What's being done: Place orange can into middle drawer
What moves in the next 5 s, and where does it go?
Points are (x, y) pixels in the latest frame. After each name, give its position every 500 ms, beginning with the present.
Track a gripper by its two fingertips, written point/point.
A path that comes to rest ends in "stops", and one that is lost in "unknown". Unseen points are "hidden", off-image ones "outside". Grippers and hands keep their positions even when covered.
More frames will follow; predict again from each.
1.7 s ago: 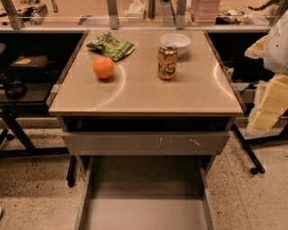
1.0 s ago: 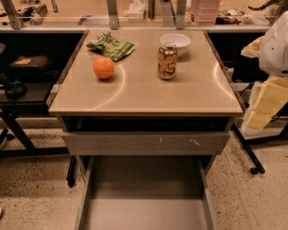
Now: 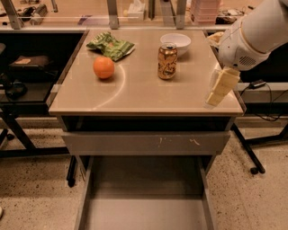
robot gripper: (208, 106)/(207, 40) (206, 105)/(207, 39) (201, 102)/(207, 40) (196, 99)/(207, 43) (189, 96)/(202, 47) (182, 90)/(191, 49) (175, 84)/(181, 52) (168, 78)/(178, 49) (159, 74)/(172, 47) (159, 71)/(170, 49) (158, 68)/(167, 51)

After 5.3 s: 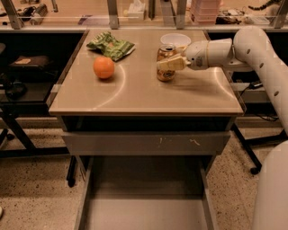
orange soda can: (166, 63) (167, 63) (174, 64) (187, 72) (204, 91) (213, 124) (205, 151) (201, 155) (185, 167) (172, 176) (167, 180)
robot gripper: (158, 66)/(166, 52) (159, 65)/(166, 52) (165, 67)/(174, 53) (177, 77)/(188, 60) (194, 99)/(207, 76) (201, 133)/(214, 109) (194, 159)/(207, 136) (189, 163)/(202, 140) (175, 174)/(188, 153) (162, 182)/(174, 163) (158, 186)/(169, 168)

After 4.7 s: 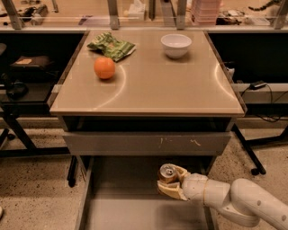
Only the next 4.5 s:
orange soda can: (167, 178) (167, 181) (167, 184) (167, 186) (167, 185) (167, 185) (167, 185) (166, 186) (166, 188) (166, 188)
robot gripper: (158, 185)/(169, 166) (158, 187)/(169, 170) (158, 190)/(170, 173) (159, 191)/(170, 175) (160, 190)/(171, 173) (160, 190)/(171, 173) (160, 190)/(170, 173) (158, 191)/(169, 175) (157, 200)/(170, 173) (156, 207)/(172, 170)

